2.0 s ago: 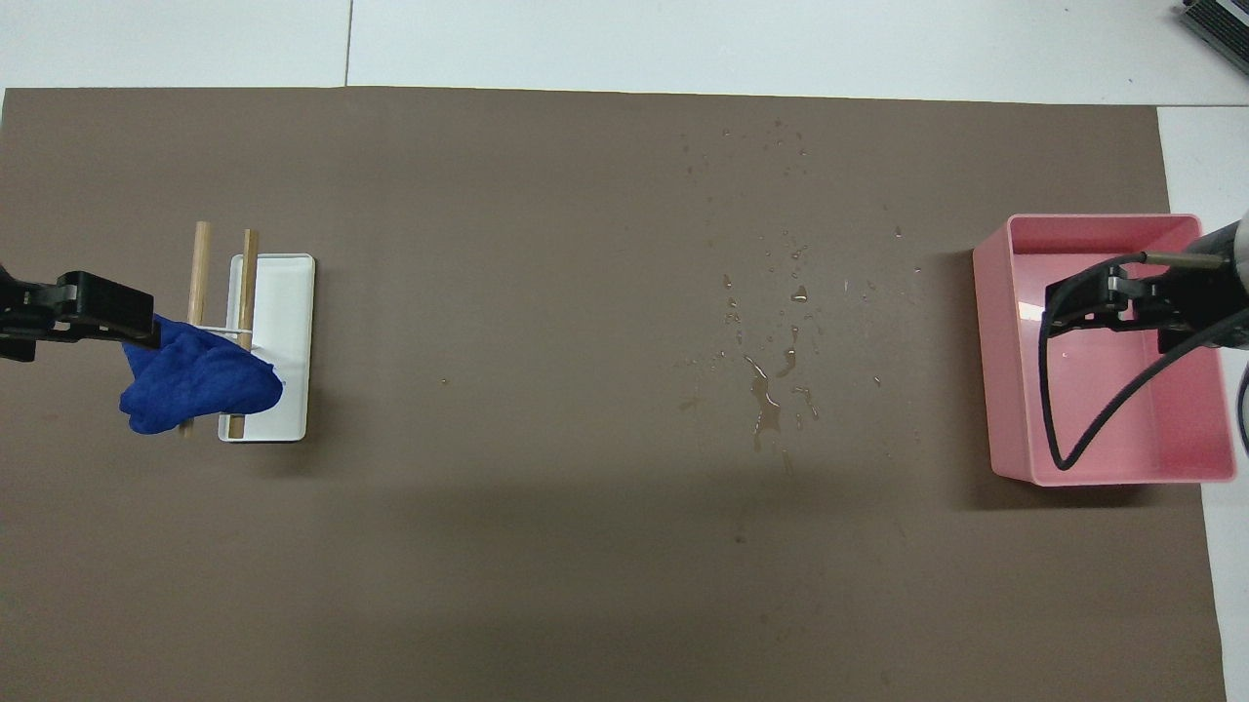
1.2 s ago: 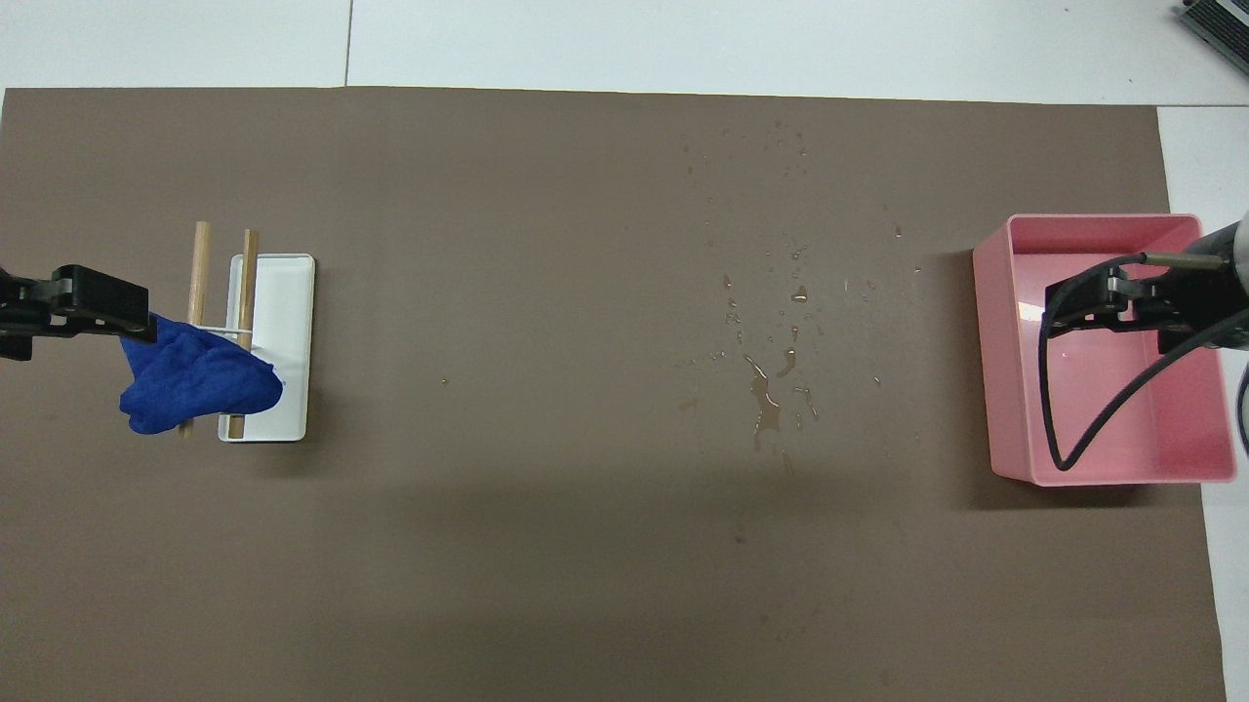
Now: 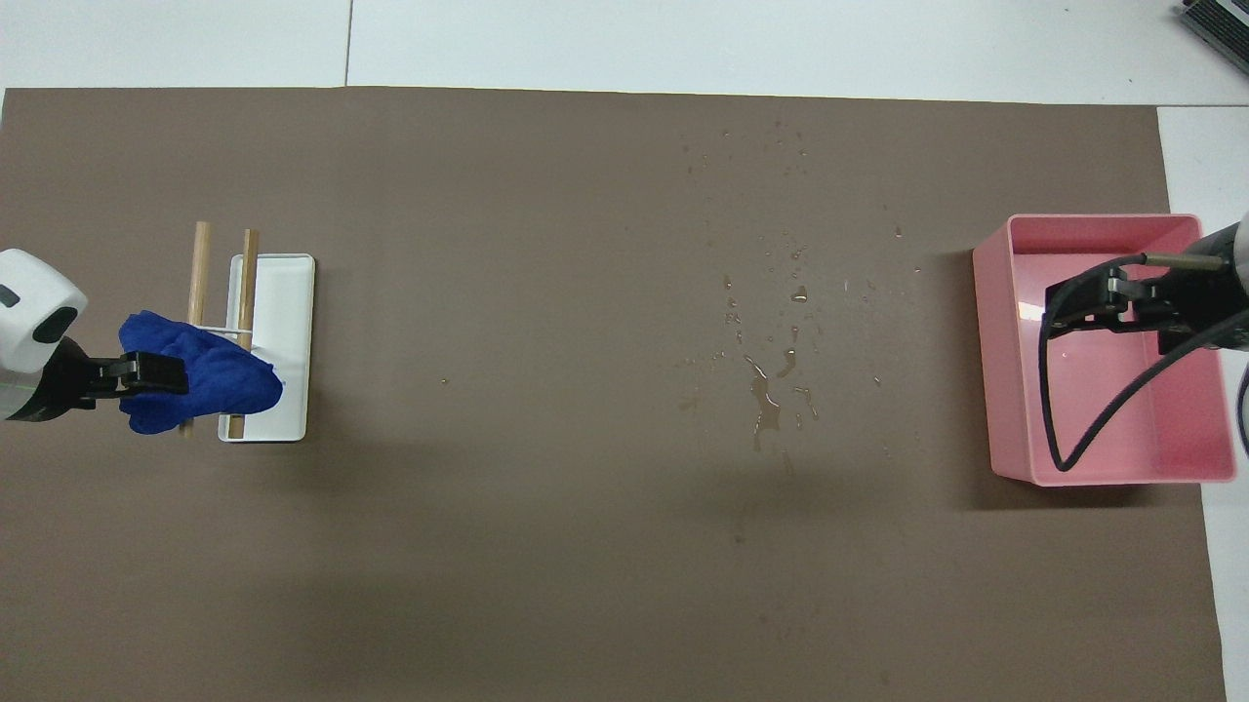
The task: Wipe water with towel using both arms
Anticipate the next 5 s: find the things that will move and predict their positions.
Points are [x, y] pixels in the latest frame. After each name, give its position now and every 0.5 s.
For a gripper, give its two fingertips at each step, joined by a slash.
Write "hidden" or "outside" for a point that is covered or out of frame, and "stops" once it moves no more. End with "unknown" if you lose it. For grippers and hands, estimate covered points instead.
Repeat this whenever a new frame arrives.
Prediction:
blue towel: [195, 374] [197, 373] [197, 376] [193, 371] [280, 331] [391, 307] [518, 283] [617, 277] [694, 290] stops
robot's left gripper: [179, 380]/[90, 395] [182, 392]/[99, 405] [166, 396]/[145, 401] [156, 379]/[137, 385] [197, 315]/[183, 327] [353, 304]/[345, 323] [478, 258]/[479, 281] [628, 294]/[630, 318] [673, 270]/[677, 293] stops
robot's right gripper: [1160, 342]/[1050, 327] [1160, 342]/[1050, 327] [1162, 342]/[1052, 327] [1163, 342]/[1053, 327] [1160, 339]/[1050, 322] [1047, 348]/[956, 294] [861, 353]/[811, 255] [755, 333]/[723, 225] [727, 357]/[692, 253] [718, 318]/[703, 275] [722, 295]/[715, 276]

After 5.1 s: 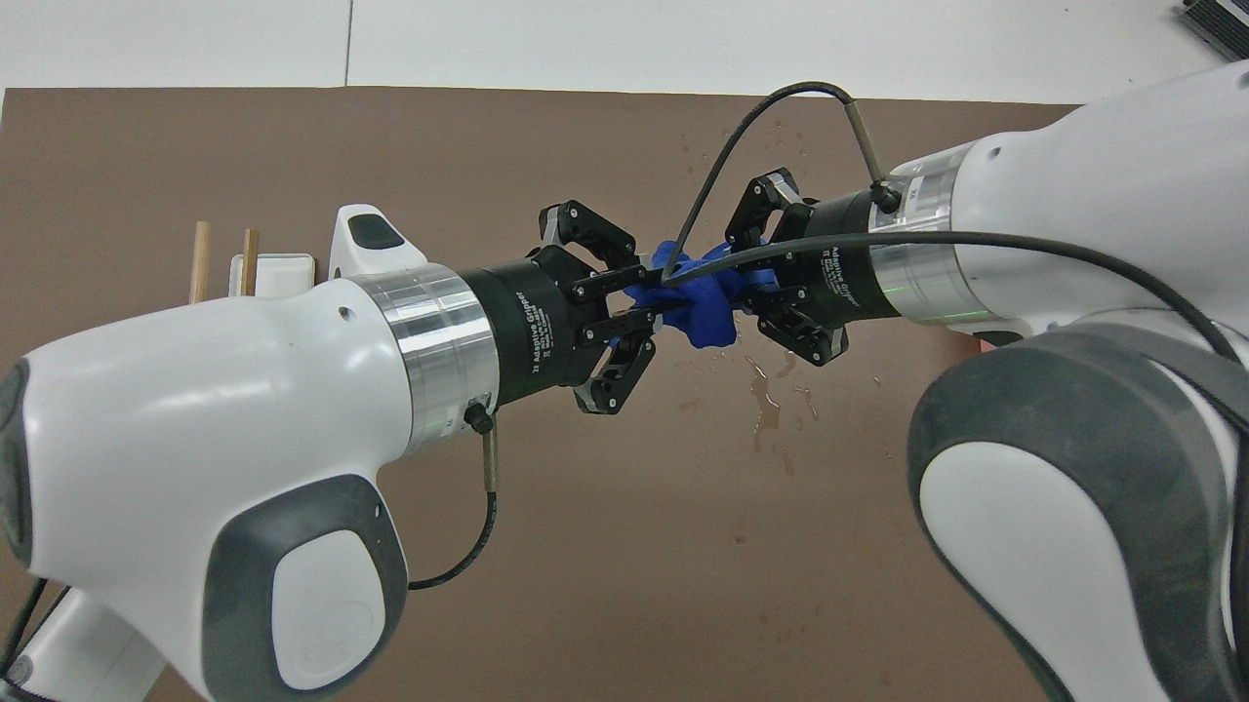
blue towel: [699, 293] [757, 248] [802, 221] [803, 231] [801, 262] [798, 300] [771, 372] [763, 445] [749, 504] [738, 506] [733, 433]
robot's left gripper: [670, 267]/[675, 291] [648, 226]/[660, 318] [499, 251]/[476, 365] [287, 256]/[228, 345] [195, 320]/[93, 374] [159, 318]/[52, 364] [90, 309]/outside [67, 322]/outside [66, 341]/outside [73, 345]/outside [84, 344]/outside
robot's right gripper: [723, 294]/[716, 275] [781, 222]/[775, 204] [837, 203]/[833, 189] [827, 214]/[823, 202] [824, 255]/[820, 243] [821, 302]/[817, 291] [795, 374]/[789, 363] [790, 447]/[782, 436] [776, 510]/[767, 500] [761, 503]/[753, 493] [751, 417]/[743, 407]

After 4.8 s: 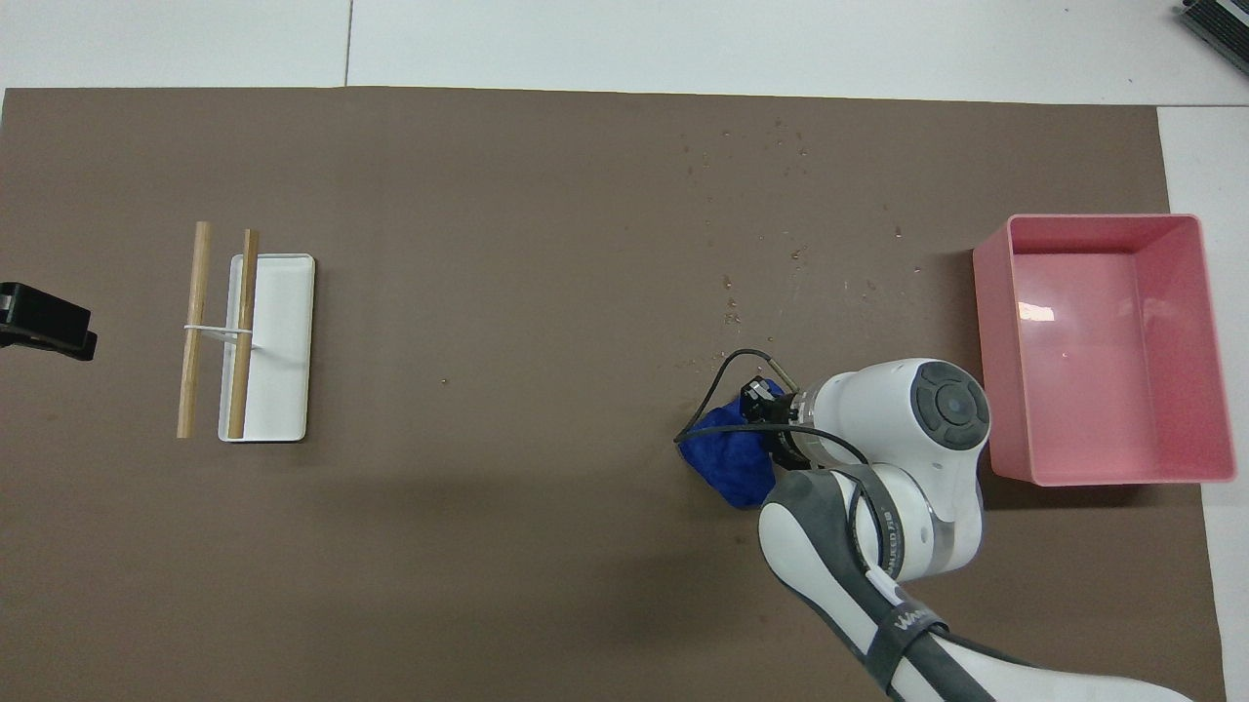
blue towel: [732, 450] [736, 392] [729, 327] [760, 251] [889, 261] [1057, 335] [1117, 410] [1106, 427] stops
robot's left gripper: [82, 345]/outside [104, 340]/outside [104, 328]/outside [104, 318]/outside [140, 315]/[28, 321] [138, 313]/[25, 320] [141, 322]/[29, 329] [140, 318]/[27, 327] [156, 308]/[43, 314] stops
robot's right gripper: [753, 439]/[745, 429] [763, 368]/[756, 357] [747, 304]/[741, 294] [769, 223]/[764, 211] [907, 229]/[901, 216] [1091, 325]/[1082, 314] [1142, 402]/[1131, 393] [1123, 432]/[1110, 425] [1152, 430]/[1095, 400] [1221, 374]/[1140, 342] [1194, 337]/[1094, 322]

